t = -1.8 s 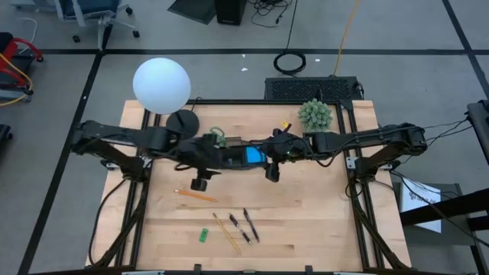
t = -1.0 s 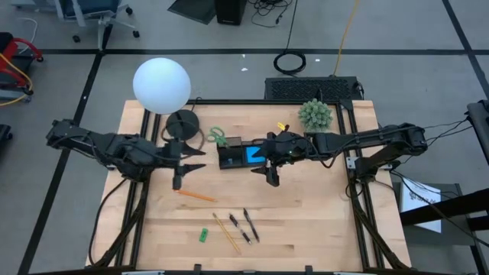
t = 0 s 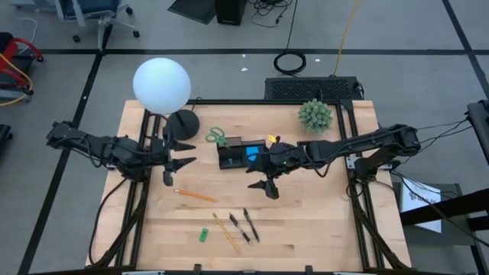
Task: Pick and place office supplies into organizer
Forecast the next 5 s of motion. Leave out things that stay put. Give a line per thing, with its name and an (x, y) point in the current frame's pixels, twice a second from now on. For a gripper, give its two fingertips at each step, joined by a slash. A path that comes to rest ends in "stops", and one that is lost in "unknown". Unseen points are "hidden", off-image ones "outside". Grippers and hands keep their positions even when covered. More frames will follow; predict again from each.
robot's left gripper: (196, 148)/(197, 158) (196, 149)/(197, 159) (196, 149)/(197, 159) (195, 148)/(196, 158) (194, 147)/(194, 157) (190, 145)/(191, 156) (185, 143)/(186, 154) stops
robot's right gripper: (247, 186)/(246, 173) (252, 199)/(251, 186) (243, 210)/(245, 197) (250, 219)/(256, 208) (228, 219)/(234, 208) (229, 217)/(238, 208) (233, 220)/(242, 212) (234, 226)/(244, 217) (244, 220)/(254, 211) (226, 230)/(233, 219) (218, 235)/(224, 223)

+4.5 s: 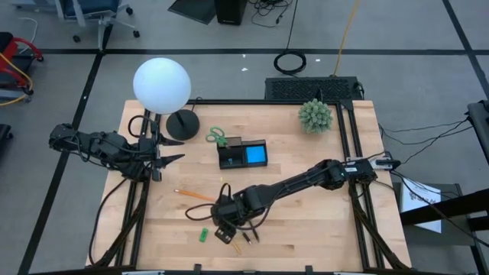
dark gray pen: (251, 225) (251, 225) (251, 225) (251, 225) (251, 225) (251, 225) (251, 225) (251, 225) (252, 225) (258, 225) (260, 220)
robot's right gripper: (226, 230)/(233, 219) (218, 235)/(224, 223) (211, 240)/(215, 228) (224, 237)/(232, 228) (239, 227)/(248, 218) (234, 223)/(243, 214) (244, 216)/(253, 207) (246, 221)/(255, 213) (249, 218)/(255, 213) (255, 216)/(257, 214) (255, 217)/(256, 215)

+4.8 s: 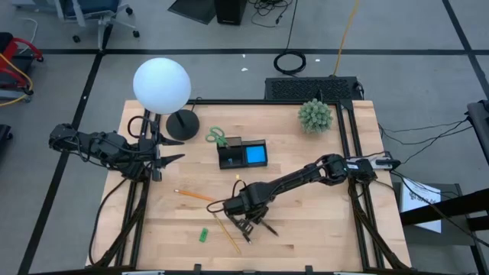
dark gray pen: (264, 224) (255, 215) (247, 206) hidden hidden hidden (235, 153) (240, 145) (239, 141) stops
robot's right gripper: (257, 217)/(258, 217) (248, 215)/(248, 214) (237, 204)/(238, 203) (222, 194)/(222, 193) (214, 179)/(215, 178) (215, 161)/(215, 160) (236, 144)/(236, 143) (237, 136)/(237, 135) (232, 130)/(232, 129) stops

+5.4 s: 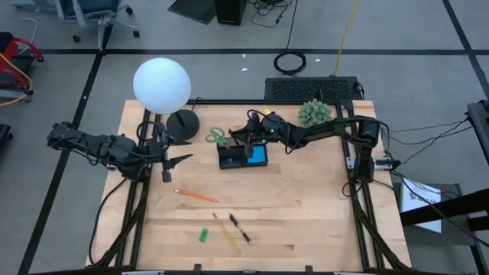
robot's left gripper: (192, 143)/(193, 154) (192, 143)/(193, 153) (192, 143)/(193, 153) (192, 143)/(193, 153) (192, 143)/(193, 153) (192, 143)/(193, 153) (192, 143)/(193, 153) (192, 143)/(193, 154) (193, 152)/(193, 163) (194, 161)/(193, 171) (194, 162)/(192, 172)
robot's right gripper: (231, 134)/(231, 133) (232, 134)/(232, 133) (232, 135)/(232, 132) (231, 134)/(231, 131) (226, 138)/(227, 134) (228, 151)/(227, 148) (231, 170)/(232, 166) (239, 192)/(239, 189) (238, 198)/(238, 194) (241, 206)/(241, 202) (243, 211)/(245, 208)

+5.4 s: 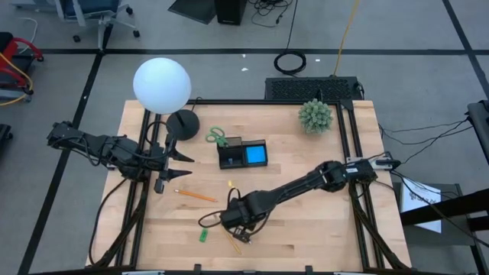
robot's right gripper: (249, 221)/(251, 218) (243, 232)/(245, 229) (236, 231)/(237, 228) (222, 238)/(223, 235) (231, 237)/(232, 233) (241, 233)/(243, 228) (236, 235)/(240, 224) (241, 230)/(246, 220) (250, 224)/(255, 214) (243, 222)/(248, 212) (235, 235)/(239, 224)

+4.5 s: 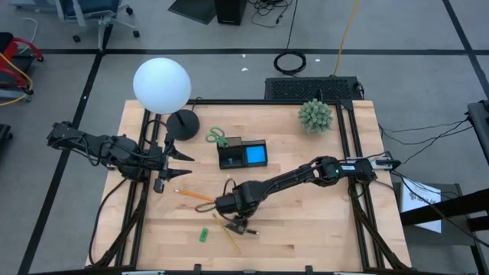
black and silver pen: (241, 228) (241, 228) hidden hidden hidden hidden hidden hidden hidden hidden (232, 150)
yellow pencil: (227, 233) (227, 233) (227, 233) (227, 233) (224, 235) (220, 239) stops
robot's left gripper: (194, 160)/(192, 171) (194, 160)/(192, 171) (194, 159)/(193, 170) (194, 159)/(193, 170) (194, 159)/(193, 170) (194, 159)/(193, 170) (194, 159)/(193, 170) (186, 156)/(184, 166) (181, 154)/(179, 164) stops
robot's right gripper: (243, 222)/(248, 212) (235, 235)/(239, 224) (243, 235)/(245, 223) (250, 234)/(251, 222) (253, 230)/(253, 224) (251, 223)/(251, 222) (246, 218)/(246, 217) (231, 203)/(231, 202) (217, 195)/(217, 194) (223, 173)/(224, 172) (234, 152)/(234, 151)

